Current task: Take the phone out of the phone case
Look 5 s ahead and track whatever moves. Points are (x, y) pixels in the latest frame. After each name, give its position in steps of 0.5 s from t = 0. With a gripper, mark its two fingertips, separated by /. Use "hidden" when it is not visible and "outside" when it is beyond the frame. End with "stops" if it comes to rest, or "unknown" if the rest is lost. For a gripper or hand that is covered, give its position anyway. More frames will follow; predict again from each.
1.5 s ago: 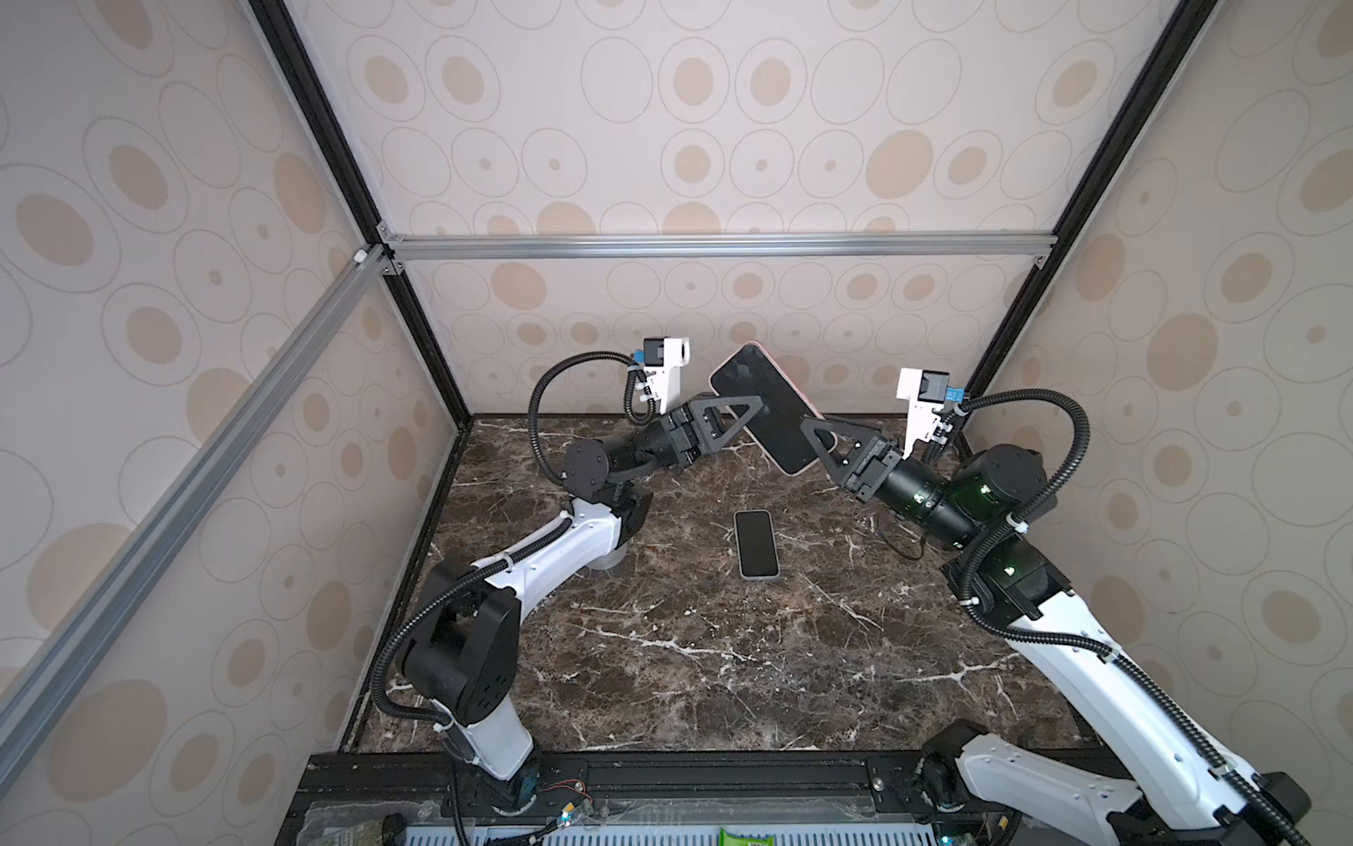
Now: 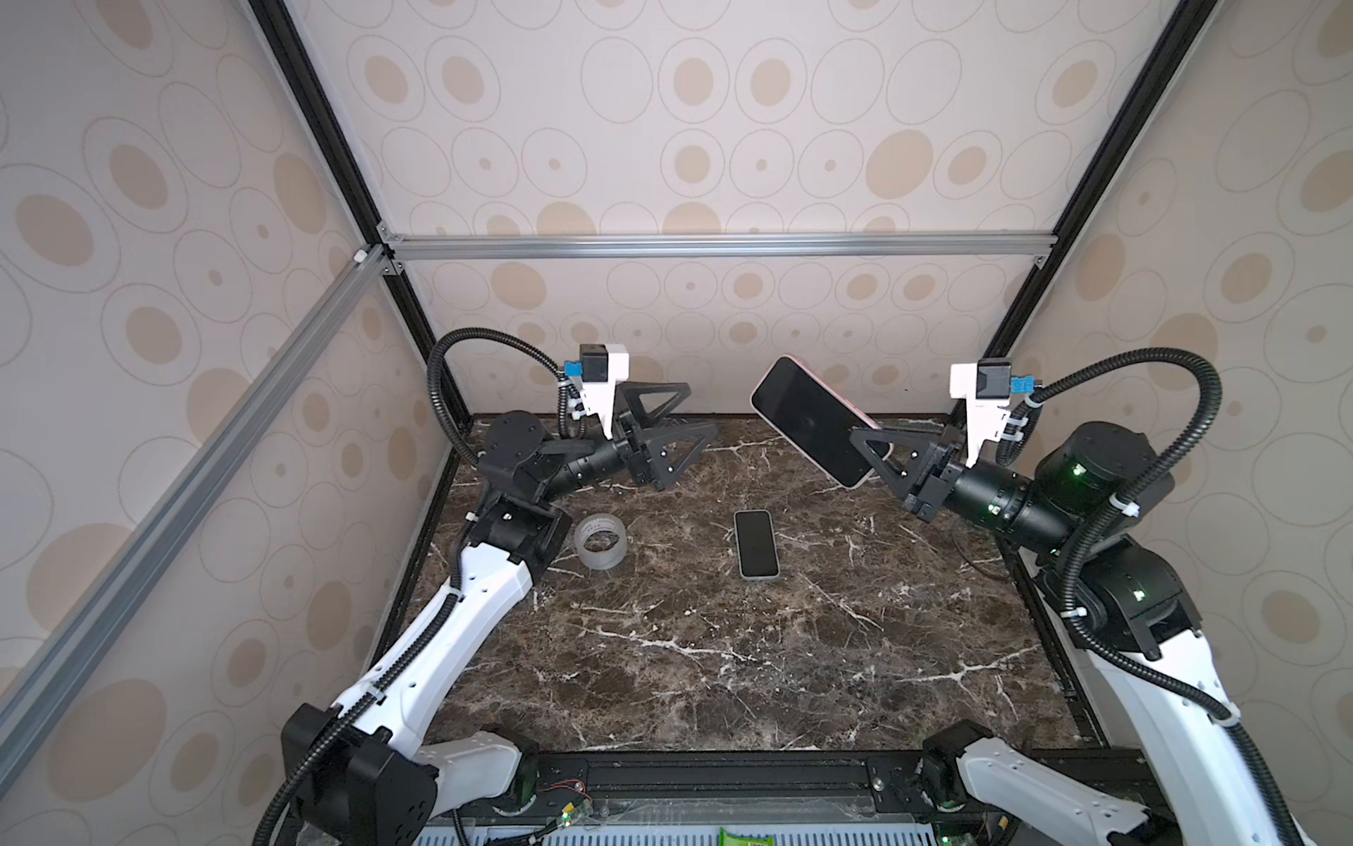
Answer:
black-screen smartphone: (818, 421) (810, 429) (801, 438) (793, 446) (793, 466) (789, 481) (791, 489) (791, 495) (791, 505) stops
pink phone case: (818, 421) (810, 429) (801, 438) (793, 446) (793, 466) (789, 481) (791, 489) (791, 495) (791, 505) stops
left gripper: (689, 389)/(715, 429) (698, 410)/(715, 455) (706, 431)/(716, 480) (715, 453)/(717, 505) (722, 460)/(724, 511) (725, 473)/(732, 512) (729, 495)/(736, 508) (729, 508)/(734, 518) stops
right gripper: (850, 434)/(860, 431) (844, 436)/(854, 433) (839, 439)/(848, 434) (833, 442)/(841, 436) (831, 461)/(840, 455) (827, 477)/(836, 471) (827, 484)/(835, 478) (827, 486)/(835, 482) (827, 495)/(835, 491) stops

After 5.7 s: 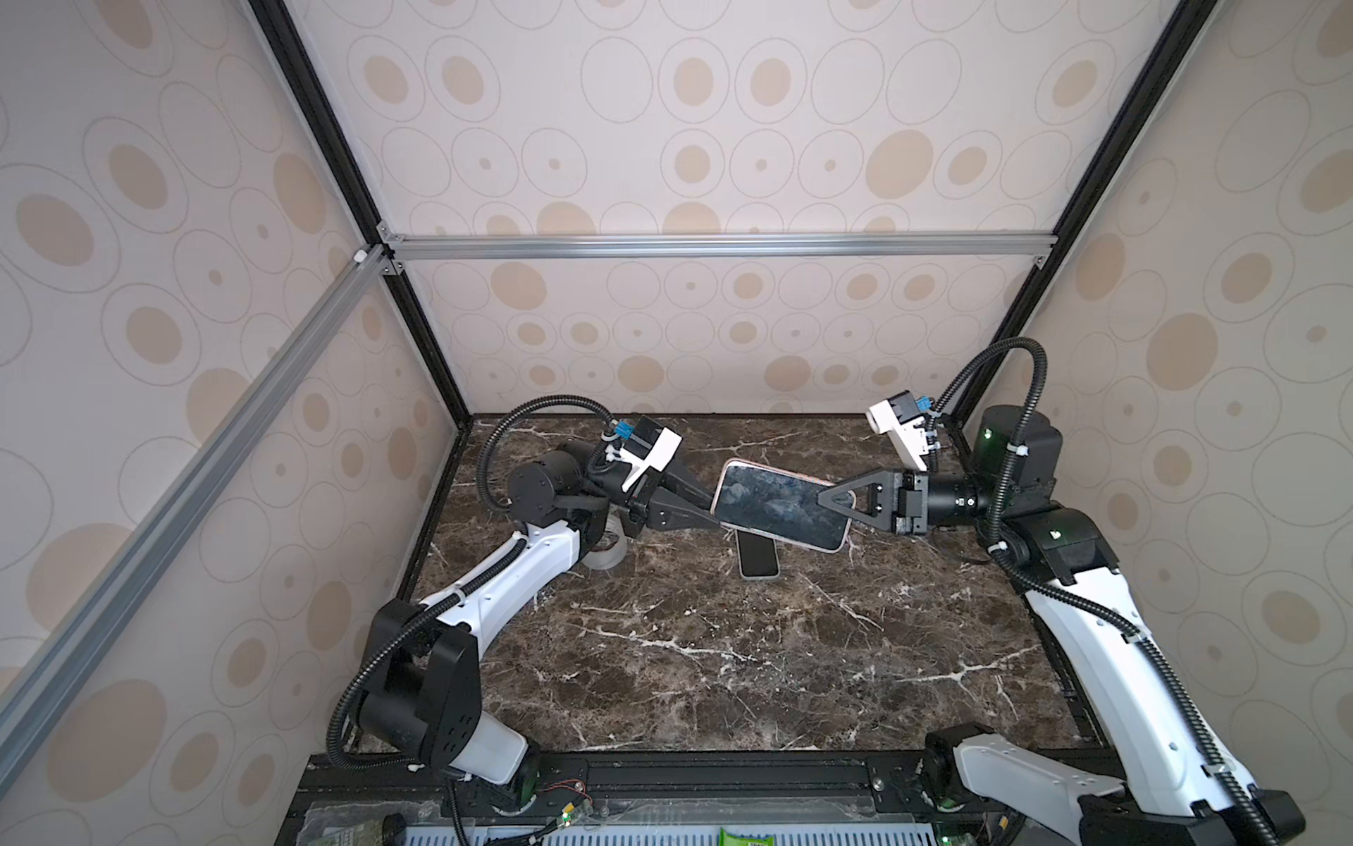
black-screen smartphone: (782, 505) (778, 496) (774, 486) (771, 485) (769, 482) (766, 480) (759, 474) (762, 458) (764, 445) (767, 432) (776, 435)
pink phone case: (782, 505) (778, 496) (774, 486) (771, 485) (769, 482) (766, 480) (759, 474) (762, 458) (764, 445) (767, 432) (776, 435)
left gripper: (721, 510)/(723, 527) (720, 492)/(721, 508) (719, 474)/(719, 489) (718, 470)/(718, 485) (717, 467)/(717, 482) (715, 466)/(718, 481) (711, 464)/(716, 478) (716, 449)/(720, 462) (723, 428)/(726, 445) (730, 408)/(732, 428) (738, 407)/(741, 429)
right gripper: (818, 497)/(827, 495) (813, 495)/(821, 493) (808, 493)/(816, 491) (802, 496)/(811, 492) (799, 495)/(808, 491) (797, 493)/(805, 489) (789, 490)/(798, 485) (788, 479)/(799, 474) stops

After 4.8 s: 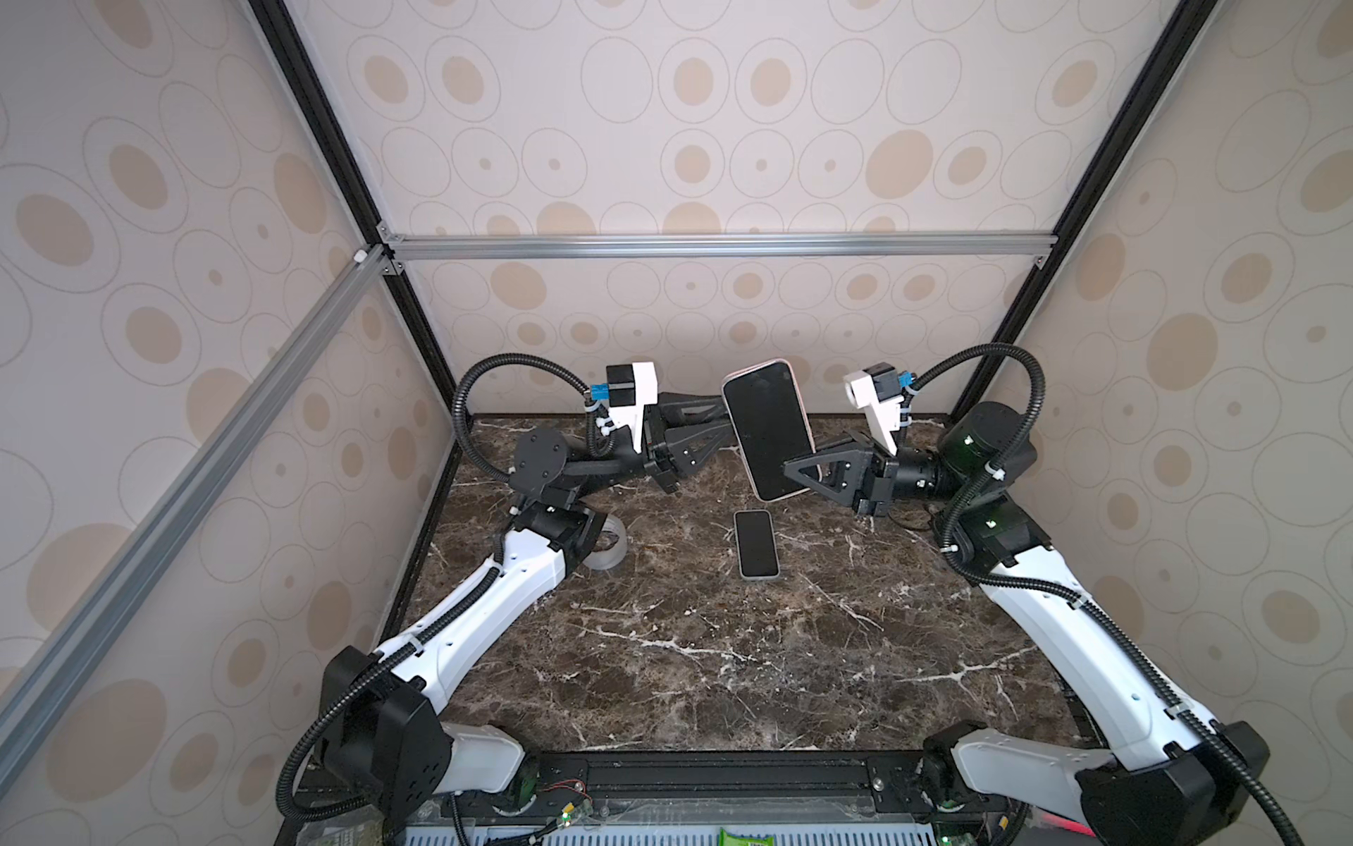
black-screen smartphone: (772, 431) (782, 440) (793, 448) (791, 455) (787, 499) (782, 532) (770, 546) (766, 553) (770, 538) (778, 525) (775, 516)
pink phone case: (772, 431) (782, 440) (793, 448) (791, 455) (787, 499) (782, 532) (770, 546) (766, 553) (770, 538) (778, 525) (775, 516)
left gripper: (734, 402)/(738, 425) (744, 415)/(746, 436) (761, 419)/(759, 434) (761, 433)/(759, 444) (761, 478)/(757, 489) (756, 511)/(752, 524) (743, 529)/(741, 539) (739, 535)/(738, 546) (742, 523)/(739, 538) (740, 515)/(744, 529) (740, 509)/(744, 521)
right gripper: (784, 465)/(795, 461) (793, 478)/(801, 472) (786, 491)/(797, 486) (783, 496)/(793, 493) (770, 533)/(781, 530) (765, 560)/(776, 558) (765, 569)/(775, 567) (764, 577)/(772, 575) (769, 560)/(778, 558) (775, 529)/(784, 529) (773, 521)/(782, 521)

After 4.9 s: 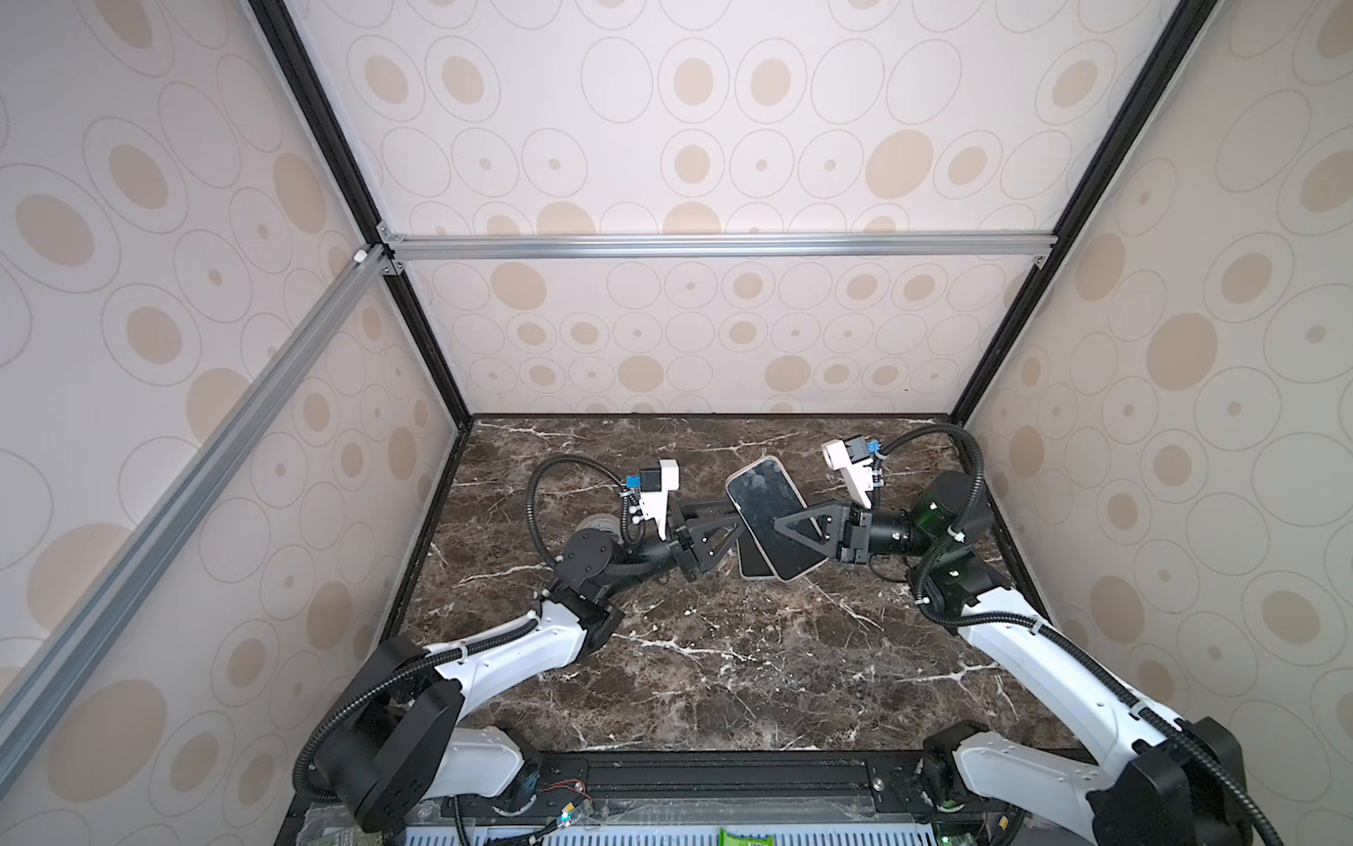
black-screen smartphone: (776, 518) (774, 510) (774, 523) (771, 558) (768, 589) (763, 608) (753, 617) (742, 614) (737, 611) stops
pink phone case: (776, 518) (774, 510) (772, 523) (767, 559) (764, 590) (759, 608) (749, 617) (737, 614) (731, 611) (725, 607) (725, 602)
left gripper: (740, 510)/(744, 522) (738, 508)/(742, 516) (741, 524)/(747, 531) (745, 554)/(753, 561) (746, 581)/(753, 590) (743, 598)/(748, 607) (735, 607)/(739, 615) (725, 606)/(729, 614) (720, 602)/(724, 611) stops
right gripper: (774, 522)/(782, 522) (772, 514)/(780, 514) (770, 521)/(777, 524) (773, 522)/(776, 531) (774, 544)/(773, 553) (776, 569)/(774, 577) (778, 584)/(776, 590) (771, 581)/(768, 590) (752, 574)/(750, 590) (734, 567)/(731, 590) (733, 562)/(731, 585)

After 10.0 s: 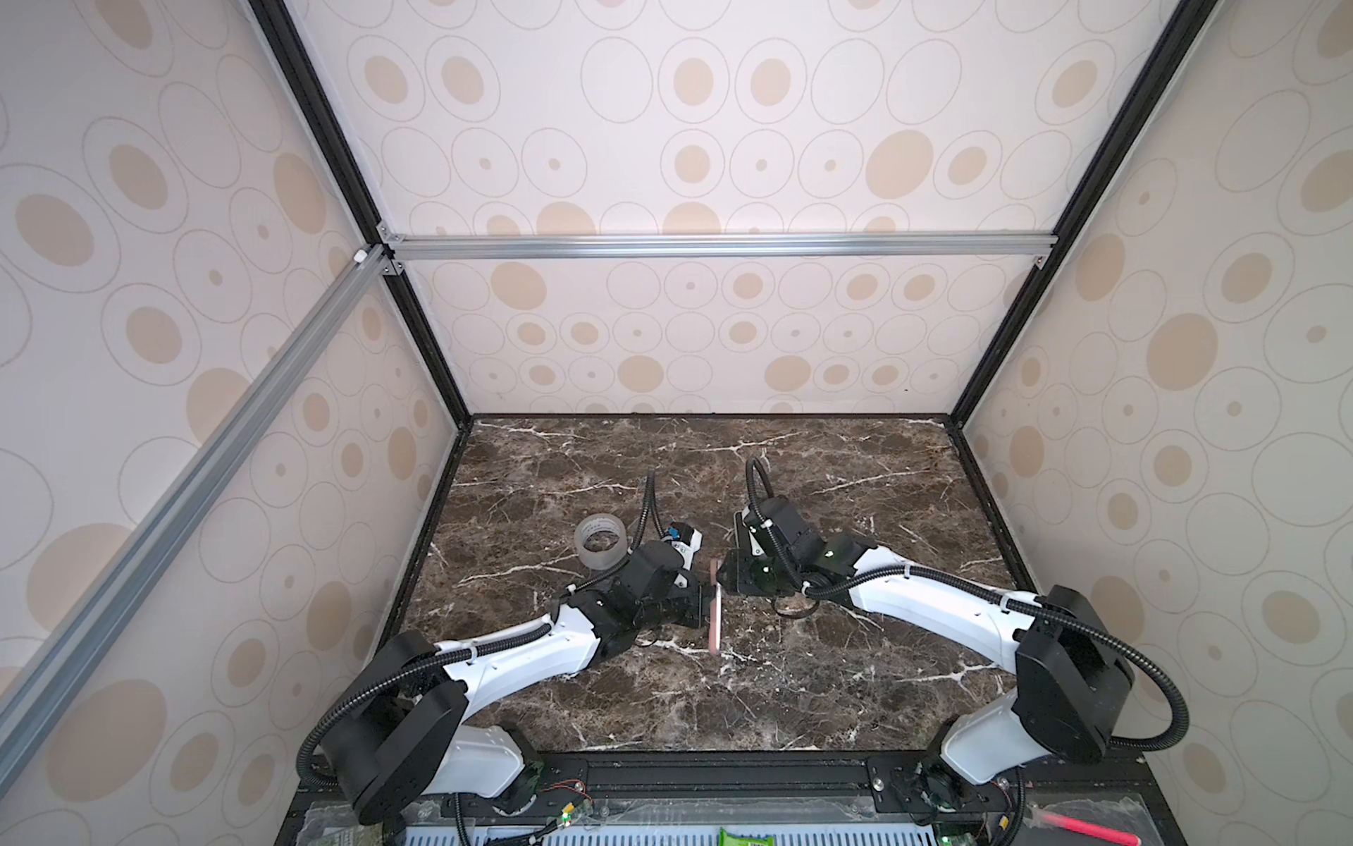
black-screen smartphone: (717, 603) (721, 584) (715, 564) (715, 559) (715, 556) (715, 558) (729, 544) stops
pink phone case: (715, 603) (715, 584) (708, 566) (708, 561) (708, 558) (708, 558) (723, 546) stops
left gripper: (712, 584)/(712, 599) (712, 569)/(712, 582) (702, 553)/(704, 564) (700, 550)/(704, 559) (698, 550)/(704, 556) (698, 542)/(708, 548) (679, 493)/(712, 497) (698, 499)/(717, 503) (715, 505)/(725, 510) stops

